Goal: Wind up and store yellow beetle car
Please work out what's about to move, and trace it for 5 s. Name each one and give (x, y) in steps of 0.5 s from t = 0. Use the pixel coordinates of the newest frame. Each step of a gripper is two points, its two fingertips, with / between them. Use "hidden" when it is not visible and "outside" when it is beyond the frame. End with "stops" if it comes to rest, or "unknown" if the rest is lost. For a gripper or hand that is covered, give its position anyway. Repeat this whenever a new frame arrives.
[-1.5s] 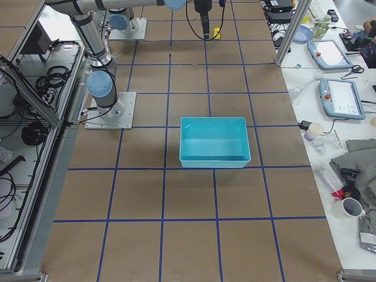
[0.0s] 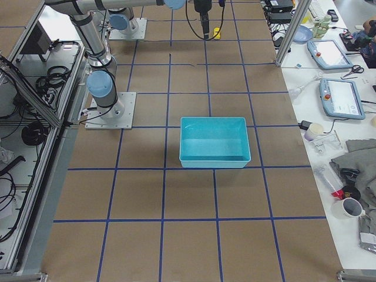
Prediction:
robot's left gripper: outside outside outside outside outside outside outside (210, 7)/(202, 14) (214, 17)/(203, 21) (219, 24)/(207, 25) (224, 29)/(212, 28)

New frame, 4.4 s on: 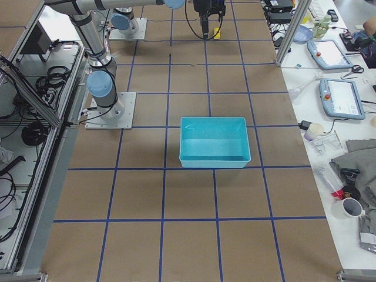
yellow beetle toy car: (217, 33) (217, 33) (217, 33) (217, 33) (217, 33) (217, 33) (217, 33) (216, 32) (215, 30) (214, 27) (213, 24)
robot's left gripper: (218, 23)/(207, 24) (223, 27)/(211, 27) (224, 31)/(212, 30) (224, 33)/(213, 32) (222, 34)/(211, 33) (222, 33)/(212, 32) (221, 33)/(212, 32) (219, 33)/(213, 33) (217, 31)/(212, 30) (216, 26)/(211, 25) (215, 25)/(210, 24)

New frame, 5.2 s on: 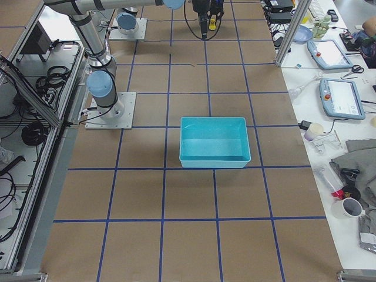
yellow beetle toy car: (213, 23) (212, 22) (212, 20) (211, 17) (210, 15) (209, 13) (208, 20) (208, 27) (207, 38) (206, 55) (205, 65)
robot's left gripper: (215, 25)/(210, 25) (215, 24)/(209, 24) (215, 22)/(209, 21) (214, 20)/(208, 19) (212, 18)/(207, 17) (211, 16)/(206, 15) (212, 15)/(205, 15) (213, 14)/(204, 14) (214, 14)/(205, 13) (215, 13)/(206, 12) (216, 11)/(206, 11)

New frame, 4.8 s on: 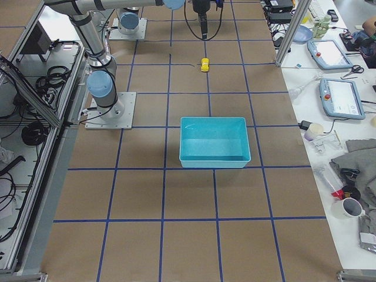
yellow beetle toy car: (205, 65) (205, 65) (205, 66) (205, 67) (205, 67) (205, 67) (205, 67) (208, 65) (212, 63) (217, 75) (217, 94)
robot's left gripper: (216, 12)/(206, 12) (215, 9)/(205, 9) outside/(199, 1) outside/(197, 0) outside outside outside stops
robot's right gripper: (203, 27)/(205, 39) (201, 28)/(206, 39) (197, 36)/(208, 44) (198, 46)/(212, 51) (199, 55)/(213, 57) (197, 61)/(211, 63) (199, 64)/(209, 64) (203, 62)/(210, 62) (208, 59)/(215, 59) (215, 69)/(223, 70) (218, 91)/(226, 94)

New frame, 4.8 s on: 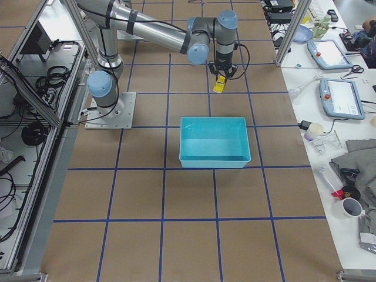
yellow beetle toy car: (220, 85) (213, 107) (207, 128) (203, 145) (205, 148) (207, 150) stops
robot's right gripper: (217, 80)/(225, 82) (216, 106)/(224, 109) (208, 126)/(215, 130) (201, 142)/(208, 147) (203, 145)/(210, 149) (206, 145)/(213, 149) (207, 137)/(220, 144) (210, 106)/(228, 112) (207, 65)/(223, 73) (203, 37)/(213, 47) (200, 26)/(203, 37)

